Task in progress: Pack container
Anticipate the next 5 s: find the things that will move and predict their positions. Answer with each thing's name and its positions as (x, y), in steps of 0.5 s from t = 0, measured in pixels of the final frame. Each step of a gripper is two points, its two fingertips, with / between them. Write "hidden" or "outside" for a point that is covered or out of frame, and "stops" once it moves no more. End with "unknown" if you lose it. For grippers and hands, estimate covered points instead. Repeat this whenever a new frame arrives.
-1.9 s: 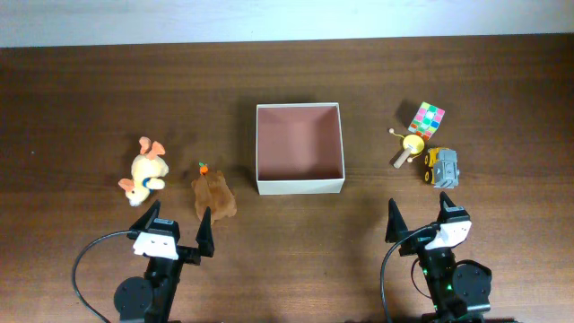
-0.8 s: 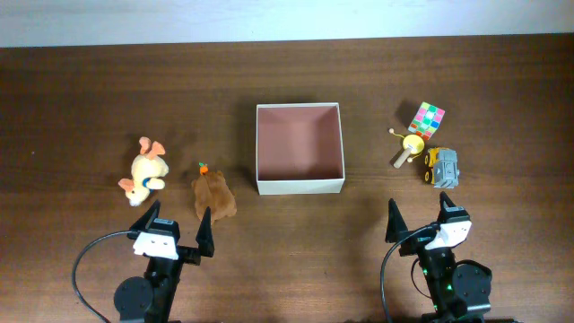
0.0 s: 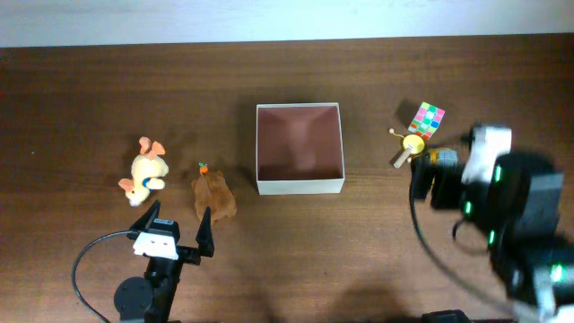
grey and yellow toy truck: (442, 168) (442, 168) (442, 168) (442, 168) (441, 169) (441, 169) (443, 169) (446, 169) (447, 150) (399, 110) (297, 121)
robot's right gripper: (413, 160)/(465, 161) (417, 135)/(467, 140) (446, 138)/(492, 146) (425, 150)/(466, 153) (416, 164)/(453, 164) (425, 170)/(457, 173) (428, 167)/(453, 169) (430, 168)/(448, 170) (430, 152)/(448, 155) (376, 107)/(386, 108) (268, 121)/(284, 115)

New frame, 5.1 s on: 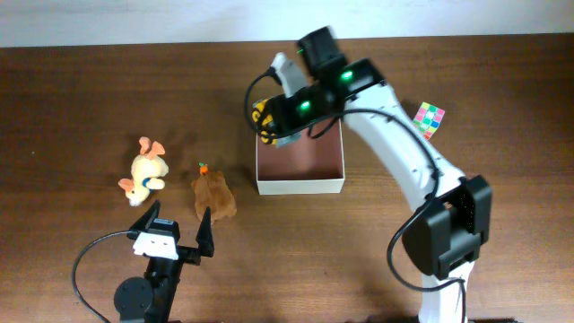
grey and yellow toy truck: (277, 123) (278, 127) (276, 134) (276, 140) (274, 143) (274, 143) (272, 140) stops
robot's right gripper: (259, 126)/(277, 120) (264, 125)/(285, 122) (263, 132)/(284, 130) (261, 135)/(288, 132) (258, 123)/(287, 118) (285, 139)/(298, 136) (289, 147)/(302, 144) (283, 146)/(297, 143) (293, 136)/(309, 133) (352, 80)/(385, 82) (408, 83)/(449, 96)

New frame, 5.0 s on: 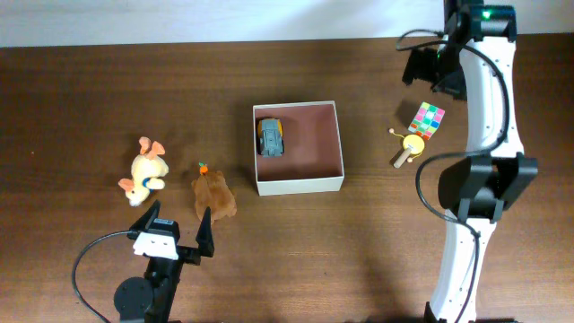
multicoloured puzzle cube: (427, 120) (427, 120) (425, 123) (426, 124) (427, 124) (427, 124) (425, 122) (425, 124) (425, 126) (406, 96) (345, 78)
robot's right gripper: (408, 83)/(449, 96) (407, 99)/(444, 115) (405, 110)/(438, 127) (409, 118)/(437, 131) (414, 121)/(436, 130) (408, 119)/(430, 127) (413, 115)/(435, 120) (410, 126)/(432, 129) (411, 127)/(430, 130) (404, 95)/(423, 98) (330, 85)/(346, 85)

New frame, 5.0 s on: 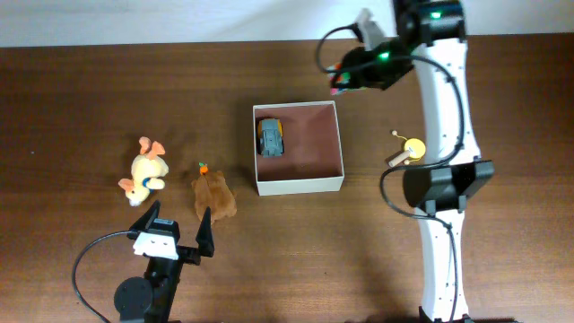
multicoloured puzzle cube: (345, 78) (310, 102) (311, 130) (315, 127) (314, 130) (313, 130) (313, 130) (313, 130) (316, 130) (318, 130) (320, 128)
robot's right gripper: (330, 85)/(346, 85) (299, 113)/(317, 108) (297, 140)/(316, 134) (302, 133)/(325, 128) (300, 133)/(324, 127) (278, 127)/(291, 123) (286, 122)/(287, 122) (287, 122)/(287, 122) (296, 128)/(296, 128) (296, 122)/(296, 122) (302, 118)/(302, 118)

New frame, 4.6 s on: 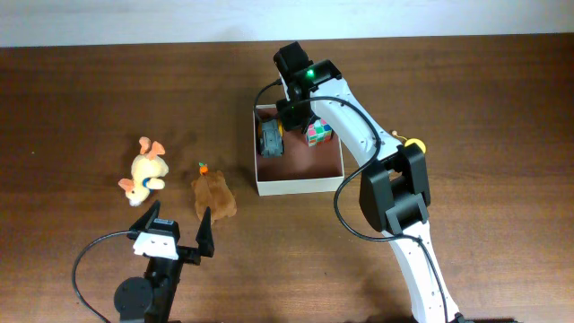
robot's right gripper: (297, 121)/(297, 121) (302, 118)/(302, 118) (303, 122)/(303, 122) (292, 88)/(325, 79) (375, 64)/(421, 69) (403, 123)/(444, 137) (378, 149)/(413, 169) (375, 151)/(403, 172) (382, 154)/(399, 166) (391, 161)/(406, 169) (393, 156)/(402, 161)

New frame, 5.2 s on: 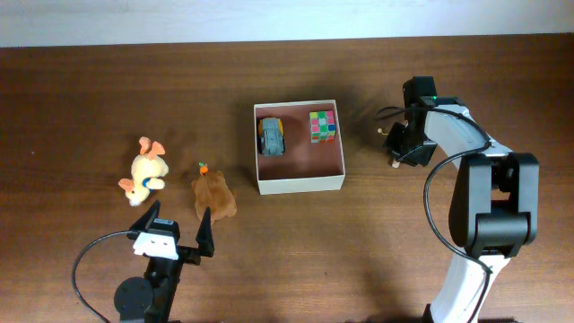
yellow rattle drum with wooden handle: (404, 149) (403, 152) (401, 153) (401, 153) (397, 151) (395, 151) (394, 151) (394, 152) (360, 151) (326, 150) (300, 150)
robot's right gripper: (394, 158)/(401, 161) (392, 164)/(398, 166) (389, 167)/(402, 172) (387, 172)/(399, 177) (379, 162)/(389, 165) (381, 163)/(387, 165) (383, 164)/(386, 165) (383, 167)/(385, 167) (387, 133)/(389, 133) (327, 122)/(331, 121) (300, 128)/(303, 127)

